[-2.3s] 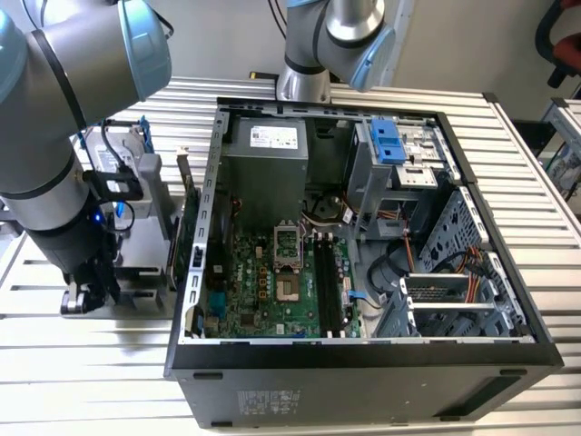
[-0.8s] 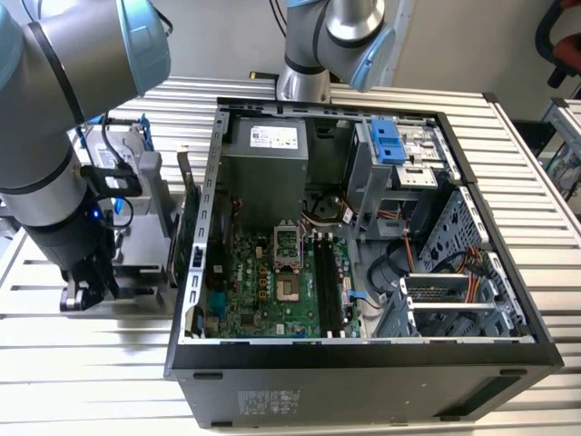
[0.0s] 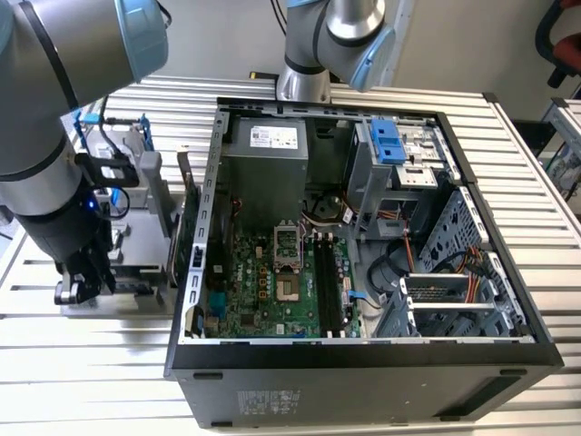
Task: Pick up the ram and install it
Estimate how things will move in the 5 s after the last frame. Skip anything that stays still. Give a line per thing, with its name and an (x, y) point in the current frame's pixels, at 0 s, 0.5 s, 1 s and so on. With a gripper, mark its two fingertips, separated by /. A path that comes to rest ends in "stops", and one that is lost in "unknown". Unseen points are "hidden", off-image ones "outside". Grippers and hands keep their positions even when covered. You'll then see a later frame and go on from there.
RAM stick: (107, 286) (105, 283) (104, 280) (102, 276) (100, 273) (98, 270) (97, 267) (96, 264) (94, 262) (93, 259) (91, 256)
gripper: (36, 351)/(36, 351) (34, 350)/(34, 350) (32, 348)/(32, 348) (30, 345)/(30, 345) (27, 342)/(27, 342) (23, 339)/(23, 339) (21, 337)/(21, 337) (19, 335)/(19, 335) (18, 334)/(18, 334) (16, 331)/(16, 331) (13, 329)/(13, 329)

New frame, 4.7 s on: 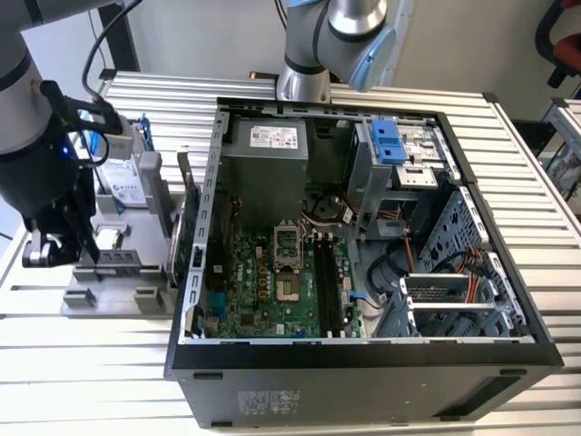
RAM stick: (93, 258) (91, 255) (89, 251) (86, 247) (84, 243) (82, 239) (80, 235) (79, 233) (77, 229) (73, 224) (70, 218)
gripper: (15, 331)/(15, 331) (12, 328)/(12, 328) (10, 326)/(10, 326) (7, 323)/(7, 323) (4, 321)/(4, 321) (1, 318)/(1, 318) outside outside outside outside outside

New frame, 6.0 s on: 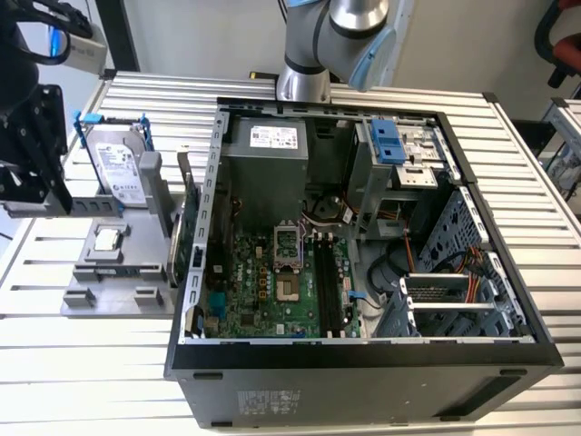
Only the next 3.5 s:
RAM stick: (64, 207) (60, 201) (56, 195) (53, 189) (49, 183) (46, 178) (44, 173) (41, 168)

